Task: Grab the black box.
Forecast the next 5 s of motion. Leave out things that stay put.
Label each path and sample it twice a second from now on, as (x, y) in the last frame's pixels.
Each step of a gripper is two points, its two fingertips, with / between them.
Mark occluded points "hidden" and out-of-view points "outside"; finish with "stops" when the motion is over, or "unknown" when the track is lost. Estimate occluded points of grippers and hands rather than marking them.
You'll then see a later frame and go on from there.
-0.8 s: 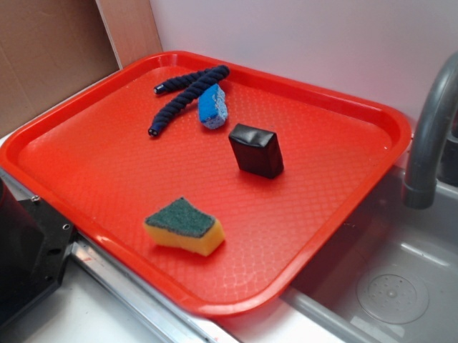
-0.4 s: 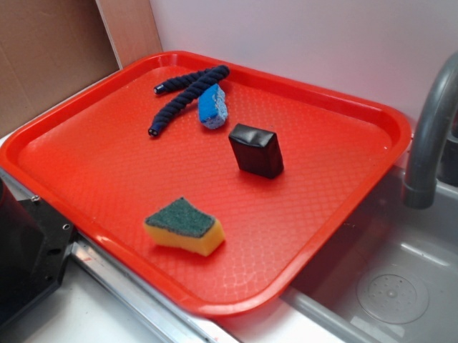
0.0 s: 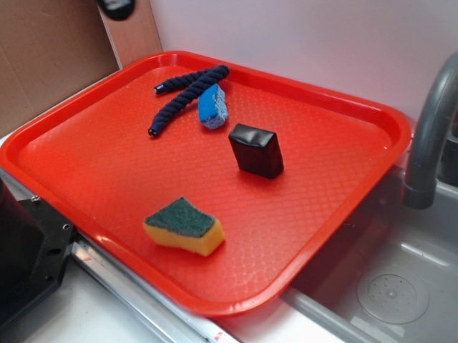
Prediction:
black box: (256, 151) (256, 151) (256, 151) (251, 160) (240, 180) (240, 180) (240, 180) (241, 182) (229, 180) (194, 171) (179, 172)
robot gripper: outside outside (220, 109)/(208, 63) (219, 143)/(229, 91) (213, 146)/(235, 94) (227, 155)/(253, 111) (238, 187)/(236, 141) (274, 192)/(240, 159) (278, 187)/(227, 166) (229, 181)/(182, 162) (211, 175)/(163, 163)

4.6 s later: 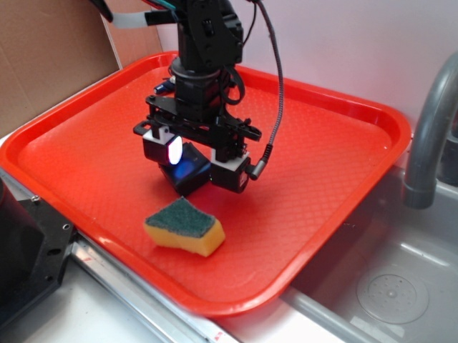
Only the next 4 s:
black box: (186, 169) (177, 172) (168, 176) (159, 180) (164, 186) (167, 188) (169, 156) (172, 117) (175, 77)
robot gripper: (218, 182)/(172, 162) (209, 173)/(160, 163) (201, 165)/(149, 163) (192, 156)/(138, 164) (177, 142)/(124, 153) (176, 145)/(125, 154) (182, 126)/(135, 133) (188, 100)/(146, 104) (193, 73)/(157, 75)

